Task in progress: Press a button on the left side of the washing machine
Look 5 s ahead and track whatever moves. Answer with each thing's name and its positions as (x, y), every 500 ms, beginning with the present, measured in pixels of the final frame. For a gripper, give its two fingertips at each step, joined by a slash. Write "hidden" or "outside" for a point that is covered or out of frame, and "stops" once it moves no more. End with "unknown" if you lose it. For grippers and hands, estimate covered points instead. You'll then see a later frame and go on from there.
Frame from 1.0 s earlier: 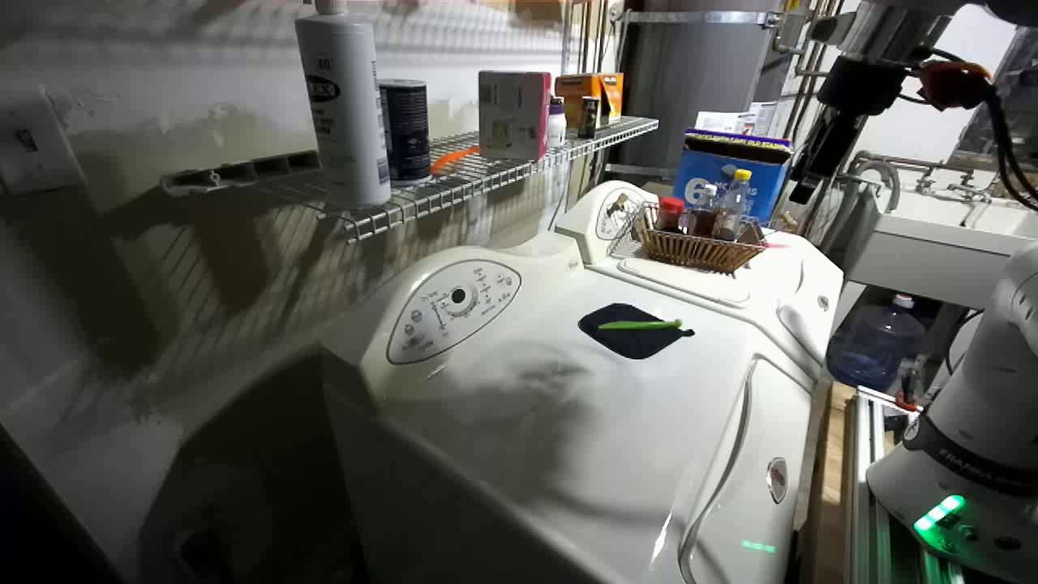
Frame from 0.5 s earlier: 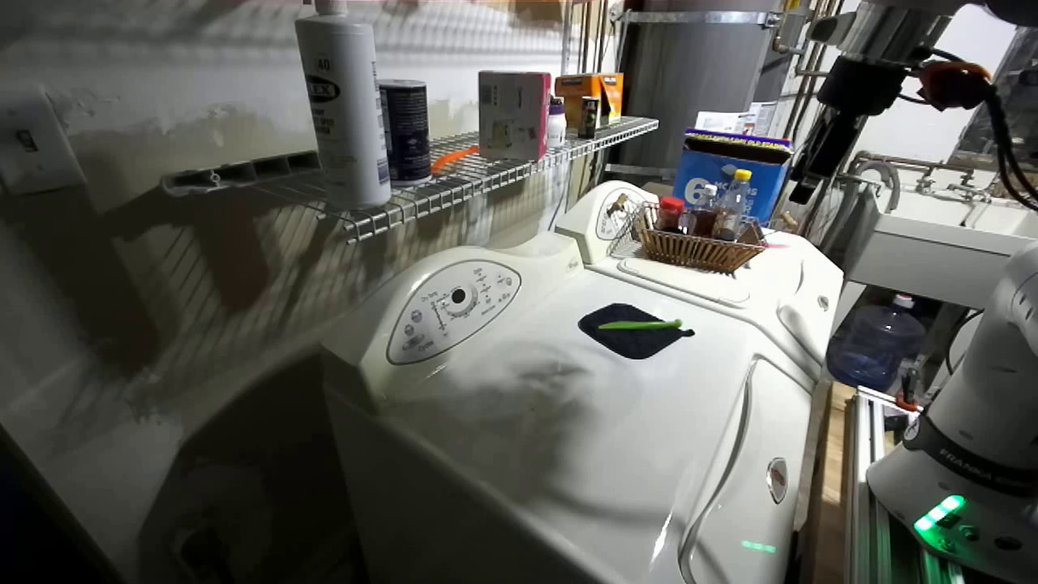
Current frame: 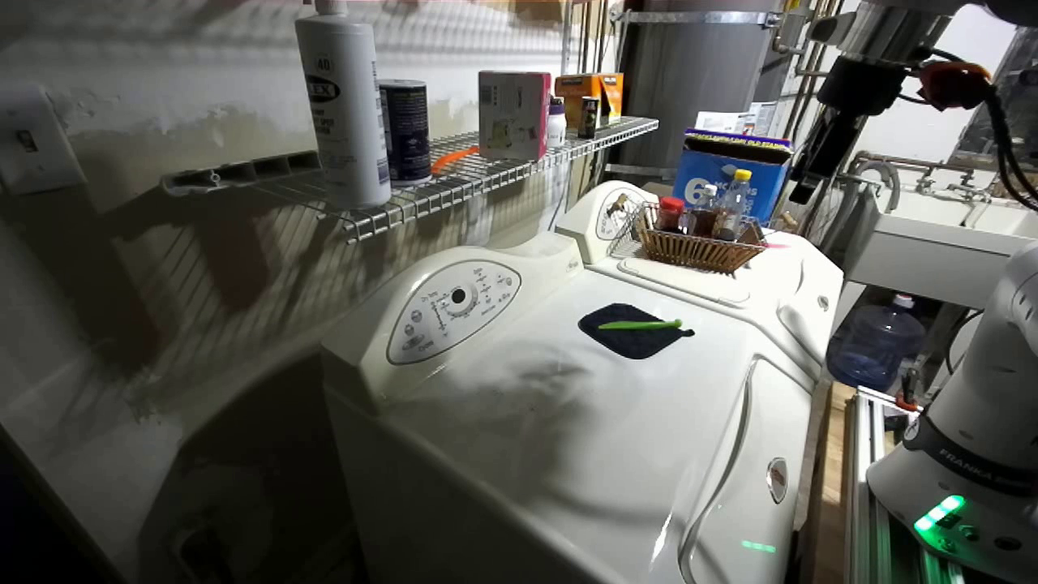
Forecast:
gripper: (797, 180)/(795, 200) (785, 179)/(785, 200) (696, 205)/(700, 227) (606, 250)/(600, 259) (541, 286)/(541, 286) (535, 286)/(534, 286) (511, 309)/(511, 309) (467, 322)/(467, 322) (437, 322)/(437, 322) (422, 321)/(422, 321) (423, 317)/(422, 317)

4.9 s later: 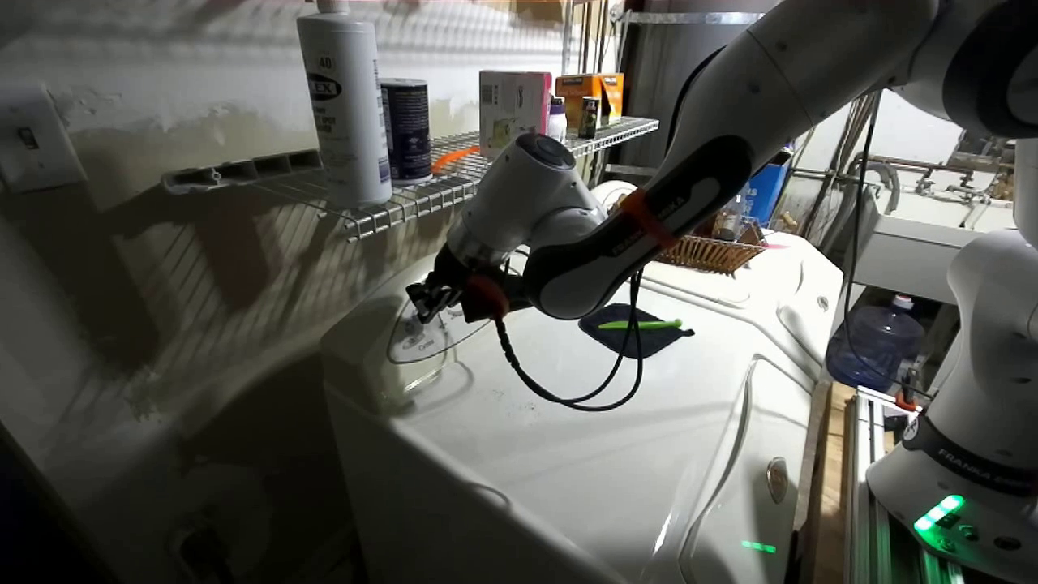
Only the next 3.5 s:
gripper: (422, 318)/(422, 318) (424, 318)/(423, 318) (422, 319)/(421, 319) (421, 317)/(420, 317) (420, 318)/(419, 318) (420, 318)/(419, 318) (454, 316)/(448, 319) (539, 308)/(525, 328)

